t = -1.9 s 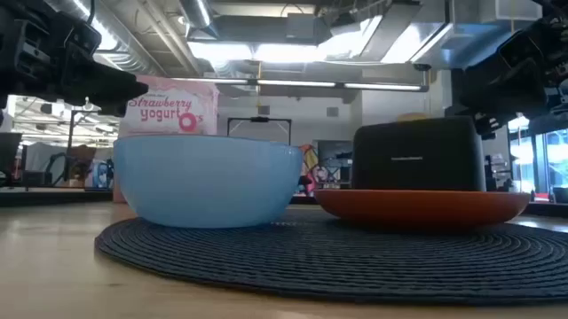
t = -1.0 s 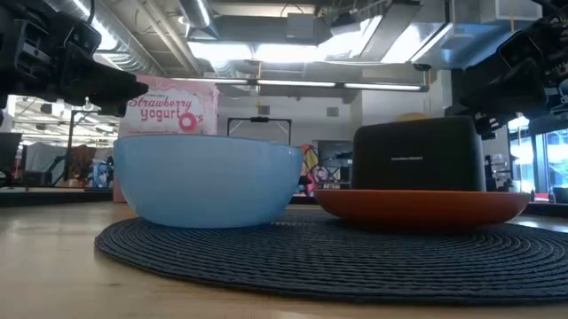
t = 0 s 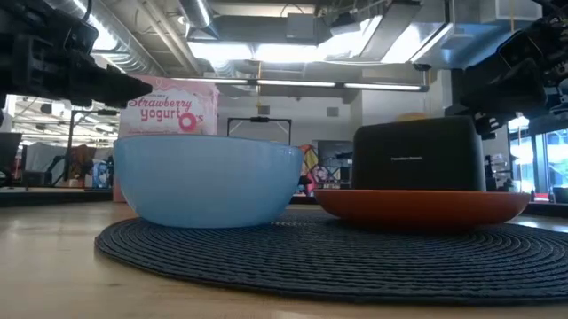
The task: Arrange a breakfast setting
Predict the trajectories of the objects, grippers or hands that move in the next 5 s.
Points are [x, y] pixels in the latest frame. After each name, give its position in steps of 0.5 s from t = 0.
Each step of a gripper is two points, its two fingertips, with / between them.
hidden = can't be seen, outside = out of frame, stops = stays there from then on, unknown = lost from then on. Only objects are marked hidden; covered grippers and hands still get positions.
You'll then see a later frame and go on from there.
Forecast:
pink cereal box: [166, 140] [166, 140] [166, 140] [166, 140] [166, 140] [166, 140] [166, 140] [165, 140] [165, 140] [174, 140] [182, 140]
robot's left gripper: [150, 89]/[140, 85] [156, 93]/[151, 86] [159, 78]/[155, 70] [160, 91]/[159, 85] [158, 87]/[163, 80] [115, 71]/[136, 73] [109, 86]/[134, 91] [103, 111]/[126, 117] [107, 117]/[130, 117] [117, 119]/[137, 115] [145, 112]/[156, 99]
robot's right gripper: [465, 100]/[465, 100] [458, 76]/[458, 76] [435, 83]/[435, 85] [433, 72]/[434, 84] [431, 75]/[433, 88] [432, 67]/[434, 76] [434, 43]/[436, 53] [430, 40]/[431, 56] [402, 52]/[405, 66] [311, 59]/[318, 69] [259, 53]/[267, 60]

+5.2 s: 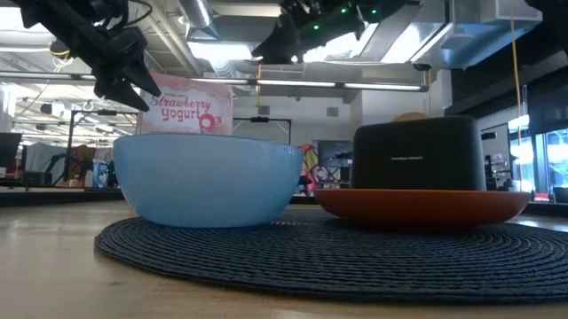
pink cereal box: [184, 140] [188, 140] [193, 141] [198, 141] [203, 141] [214, 141] [227, 141] [233, 139] [239, 124] [244, 108] [247, 89]
robot's left gripper: [148, 110]/[159, 96] [129, 105]/[148, 103] [131, 122]/[152, 125] [155, 141]/[172, 137] [157, 136]/[175, 137] [171, 144]/[188, 142] [185, 152]/[195, 150] [190, 151]/[197, 150] [192, 149]/[197, 150] [185, 121]/[194, 122] [187, 73]/[193, 70]
robot's right gripper: [252, 54]/[259, 62] [248, 68]/[255, 73] [251, 69]/[253, 78] [254, 68]/[252, 78] [257, 73]/[254, 81] [257, 71]/[254, 80] [255, 81]/[257, 81] [263, 99]/[265, 94] [269, 105]/[269, 103] [275, 70]/[275, 70] [283, 21]/[283, 21]

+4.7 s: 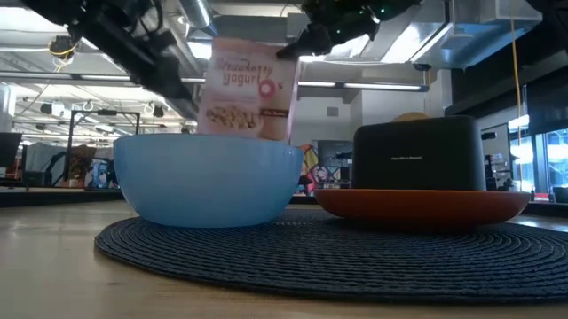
pink cereal box: [246, 102] [247, 80] [249, 58] [247, 51] [243, 50] [241, 57] [240, 67] [238, 76] [228, 66] [217, 51] [202, 43]
robot's left gripper: [182, 97]/[192, 98] [186, 68]/[193, 66] [190, 67]/[195, 63] [204, 77]/[207, 72] [212, 74]/[213, 69] [212, 74]/[213, 72] [205, 89]/[206, 86] [205, 88]/[205, 86] [204, 91]/[203, 90] [186, 80]/[183, 79] [137, 45]/[129, 45]
robot's right gripper: [277, 52]/[277, 52] [286, 7]/[286, 7] [289, 6]/[289, 6] outside outside [292, 11]/[290, 14] [345, 44]/[352, 54] [331, 87]/[345, 96] [312, 73]/[323, 84] [328, 74]/[336, 83] [353, 87]/[360, 96]

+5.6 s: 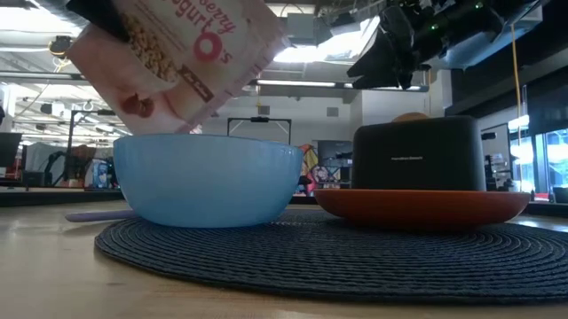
pink cereal box: [180, 45] [172, 47] [163, 49] [161, 45] [162, 36] [164, 28] [160, 35] [160, 35] [169, 35] [165, 44] [162, 45]
robot's left gripper: [137, 42]/[129, 41] [117, 61]/[107, 59] [123, 49]/[111, 48] [127, 26]/[114, 26] [152, 28]/[140, 32] [158, 11]/[146, 17] [165, 10]/[153, 17] outside/[158, 7] [166, 7]/[155, 14] [160, 19]/[148, 25] [162, 24]/[150, 30]
robot's right gripper: [348, 75]/[353, 86] [346, 72]/[352, 83] [348, 76]/[354, 87] [350, 79]/[355, 89] [350, 80]/[355, 90] [350, 80]/[356, 91] [352, 82]/[357, 93] [352, 83]/[357, 93] [352, 83]/[357, 93] [354, 87]/[359, 97] [355, 88]/[360, 98]

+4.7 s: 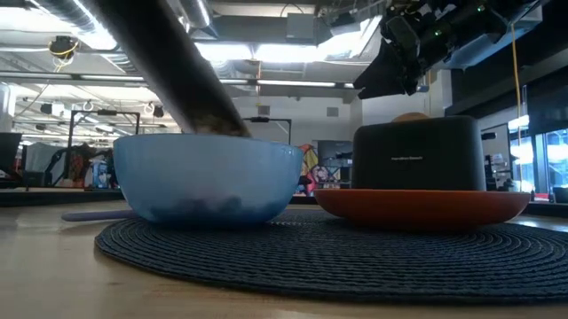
pink cereal box: [160, 50] [164, 41] [172, 43] [170, 18] [173, 5] [157, 52] [144, 96] [145, 115] [154, 125] [160, 132] [157, 134]
robot's left gripper: [165, 21]/[153, 27] [160, 23]/[148, 29] [145, 28]/[133, 33] [126, 8]/[116, 10] [144, 4]/[145, 0] [135, 79]/[141, 77] [122, 120]/[129, 120] [139, 137]/[145, 138] [138, 156]/[144, 157] [133, 151]/[147, 154] [132, 138]/[150, 142]
robot's right gripper: [354, 87]/[359, 97] [355, 88]/[360, 98] [355, 88]/[360, 98] [354, 87]/[360, 98] [353, 84]/[358, 95] [351, 80]/[355, 90] [347, 73]/[351, 83] [346, 70]/[350, 80] [347, 72]/[350, 81] [348, 75]/[352, 84] [349, 76]/[352, 85]

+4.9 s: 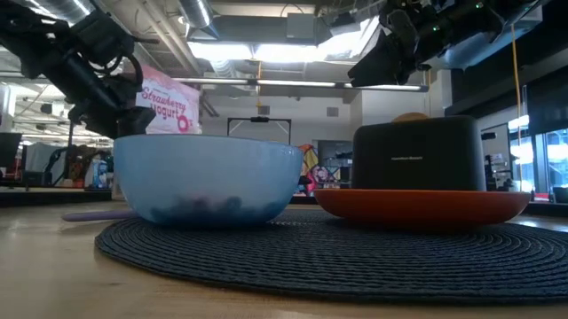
purple spoon: [128, 214] [128, 214] [128, 214] [128, 214] [128, 214] [128, 214] [128, 214] [128, 214] [131, 214] [123, 206] [86, 199]
light blue bowl: [208, 180] [208, 180] [208, 180] [208, 180] [208, 180] [208, 180] [208, 180] [208, 180] [212, 179] [218, 179] [220, 179]
robot's left gripper: [130, 143]/[148, 147] [139, 113]/[156, 117] [149, 72]/[165, 77] [146, 72]/[160, 77] [151, 55]/[166, 59] [184, 28]/[185, 29] [207, 87]/[198, 92] [181, 134]/[167, 146] [180, 159]/[169, 175] [177, 172]/[176, 173] [176, 158]/[176, 158]

